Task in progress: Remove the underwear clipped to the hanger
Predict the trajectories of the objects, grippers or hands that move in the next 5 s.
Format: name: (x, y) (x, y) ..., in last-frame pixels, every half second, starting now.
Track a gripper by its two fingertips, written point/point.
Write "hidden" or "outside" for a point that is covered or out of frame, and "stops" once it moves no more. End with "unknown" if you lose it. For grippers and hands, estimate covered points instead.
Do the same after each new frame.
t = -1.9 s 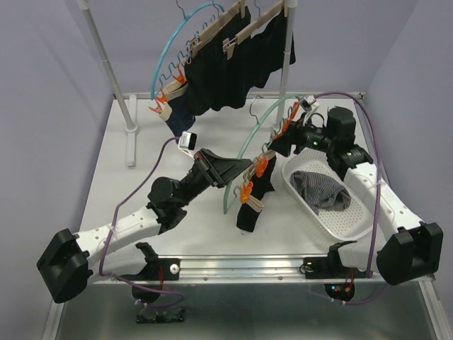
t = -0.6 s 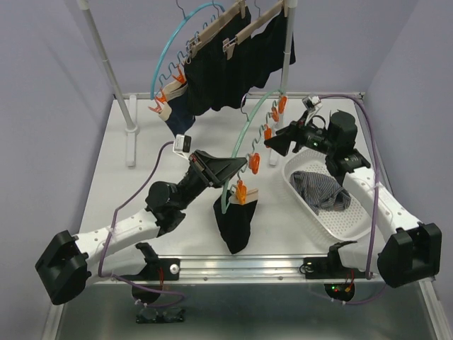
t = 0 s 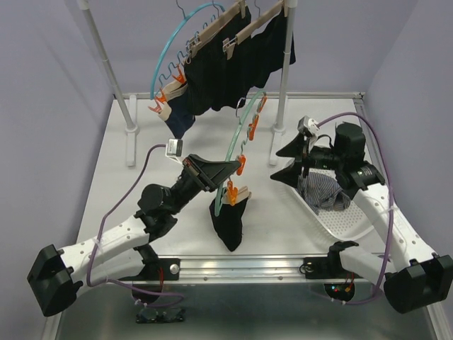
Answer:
green arched hanger with orange clips: (241, 150) (260, 156) (274, 152) (282, 150) (283, 148) (282, 145) (279, 143) stops
black underwear with beige waistband: (230, 217) (231, 218) (239, 216) (246, 213) (252, 210) (255, 209) (254, 209) (253, 209) (253, 208) (252, 209) (248, 213)
robot's left gripper: (239, 161)/(239, 161) (257, 167)/(257, 167) (269, 166)/(269, 166) (283, 162)/(283, 162) (285, 160)/(285, 160) (283, 157)/(283, 157) (284, 154)/(284, 154) stops
robot's right gripper: (270, 175)/(275, 154) (266, 190)/(267, 166) (267, 199)/(265, 172) (268, 197)/(268, 170) (267, 201)/(267, 175) (264, 201)/(263, 179) (261, 192)/(260, 170) (260, 190)/(259, 169) (261, 195)/(259, 171) (260, 191)/(257, 173) (260, 187)/(258, 179)

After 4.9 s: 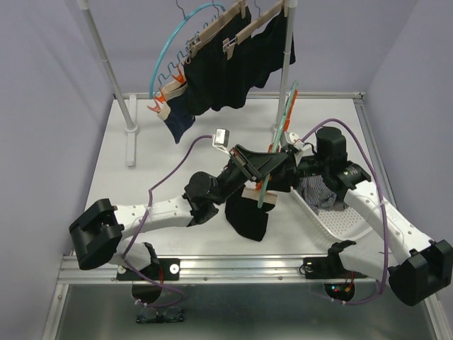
green arched hanger with orange clips: (278, 144) (279, 142) (246, 134) (213, 127) (176, 108) (136, 81) (107, 58) (91, 46) (60, 67) (138, 93) (130, 84)
robot's left gripper: (286, 153)/(286, 153) (283, 152)/(283, 152) (259, 151)/(259, 151) (233, 162)/(234, 162) (161, 137)/(161, 138) (164, 112)/(166, 112) (150, 82)/(153, 82) (123, 34)/(125, 33) (106, 82)/(108, 81) (150, 92)/(151, 91) (139, 79)/(139, 78)
robot's right gripper: (260, 187)/(258, 179) (262, 195)/(259, 169) (268, 200)/(268, 173) (285, 192)/(296, 167) (289, 193)/(303, 172) (291, 191)/(306, 170) (292, 190)/(307, 170) (294, 188)/(310, 169) stops

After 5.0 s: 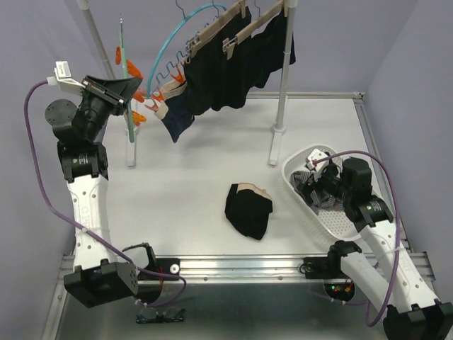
green arched hanger with orange clips: (130, 84) (131, 65) (132, 52) (131, 56) (126, 58) (125, 58) (124, 57) stops
robot's left gripper: (139, 79)/(139, 78) (134, 51)/(134, 50) (132, 39)/(132, 37) (129, 46)/(129, 44) (121, 49)/(119, 35) (89, 73)/(103, 59) (92, 114)/(114, 103) (113, 133)/(134, 125) (141, 161)/(159, 156) (144, 164)/(163, 160) (144, 164)/(163, 161)
robot's right gripper: (294, 188)/(311, 168) (294, 189)/(310, 168) (294, 189)/(310, 168) (294, 189)/(310, 169) (294, 189)/(310, 168) (294, 188)/(311, 168) (294, 189)/(311, 168) (293, 191)/(308, 170) (278, 215)/(282, 193) (254, 211)/(258, 192) (253, 209)/(254, 206)

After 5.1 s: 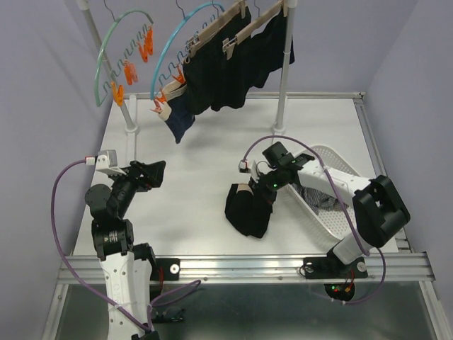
black underwear with beige waistband: (249, 210) (260, 191) (309, 152) (329, 162) (322, 177) (319, 181) (317, 185) stops
robot's left gripper: (144, 164)/(163, 161) (146, 164)/(164, 161) (146, 163)/(165, 161) (147, 163)/(166, 162) (150, 163)/(169, 162) (151, 164)/(170, 162) (152, 150)/(172, 153) (131, 88)/(153, 88) (142, 54)/(160, 49) (155, 47)/(175, 47) (160, 48)/(174, 49)
robot's right gripper: (253, 208)/(253, 208) (267, 176)/(267, 176) (320, 136)/(320, 136) (350, 135)/(350, 135) (334, 162)/(335, 161) (315, 194)/(333, 180) (306, 184)/(325, 166) (289, 197)/(299, 177) stops

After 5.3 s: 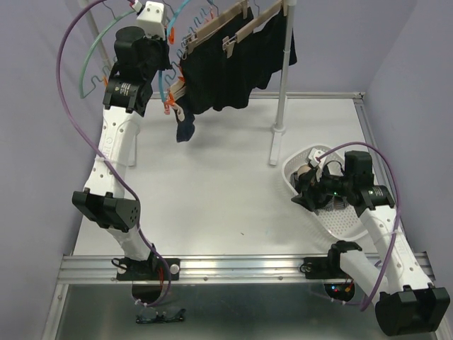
blue arched hanger with clips: (183, 42) (175, 47) (167, 52) (164, 48) (162, 44) (169, 80) (177, 114) (189, 145) (200, 175) (221, 171) (224, 164)
navy underwear with cream waistband: (183, 110) (176, 112) (168, 115) (166, 113) (165, 112) (166, 140) (167, 168) (170, 193) (173, 218) (193, 215) (198, 212)
pale pink underwear: hidden hidden (188, 64) (191, 61) (190, 58) (196, 86) (204, 114) (216, 142) (228, 170) (262, 186) (268, 180)
black shorts on wooden clip hanger: (214, 62) (214, 62) (215, 62) (216, 63) (217, 64) (219, 64) (220, 63) (221, 61) stops
robot's left gripper: (164, 46)/(168, 47) (161, 44)/(164, 44) (144, 43)/(147, 44) (141, 36)/(145, 36) (140, 42)/(144, 43) (142, 70)/(145, 71) (152, 125)/(155, 126) (162, 156)/(164, 157) (176, 167)/(179, 168) (187, 162)/(189, 164) (189, 156)/(191, 157)
robot's right gripper: (291, 198)/(301, 177) (291, 198)/(302, 177) (292, 198)/(302, 177) (292, 198)/(303, 176) (292, 198)/(303, 176) (292, 198)/(303, 176) (292, 198)/(303, 176) (291, 200)/(301, 178) (289, 198)/(297, 177) (286, 179)/(293, 163) (290, 156)/(302, 138)

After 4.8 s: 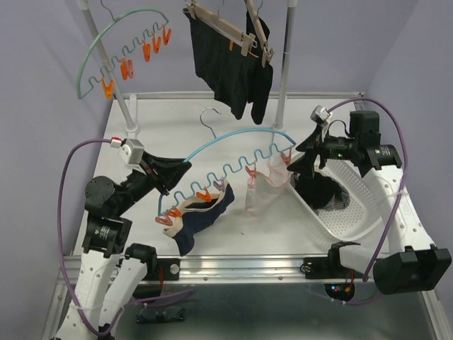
blue arched hanger with clips: (223, 167) (225, 159) (226, 154) (226, 150) (226, 146) (225, 144) (225, 144) (225, 147) (225, 146) (225, 142) (226, 138)
navy underwear with cream waistband: (197, 214) (200, 210) (202, 207) (202, 205) (202, 203) (202, 202) (201, 202) (202, 203) (204, 202) (205, 199) (206, 195)
pale pink underwear: (268, 183) (269, 176) (270, 170) (268, 164) (266, 158) (255, 166) (249, 174) (263, 172) (255, 172) (253, 171) (247, 170)
robot's left gripper: (189, 159)/(191, 161) (188, 151)/(190, 152) (187, 149)/(188, 149) (186, 147)/(187, 147) (185, 144)/(186, 144) (184, 143)/(186, 143) (185, 143)/(186, 143) (186, 146)/(187, 146) (188, 144)/(189, 144) (189, 142)/(190, 142) (189, 140)/(190, 139)
robot's right gripper: (287, 167)/(296, 149) (286, 155)/(301, 137) (279, 145)/(297, 128) (274, 135)/(293, 118) (271, 130)/(288, 116) (277, 118)/(284, 113) (271, 124)/(292, 106) (274, 148)/(291, 124) (261, 165)/(270, 142) (250, 158)/(260, 136) (242, 156)/(253, 135)

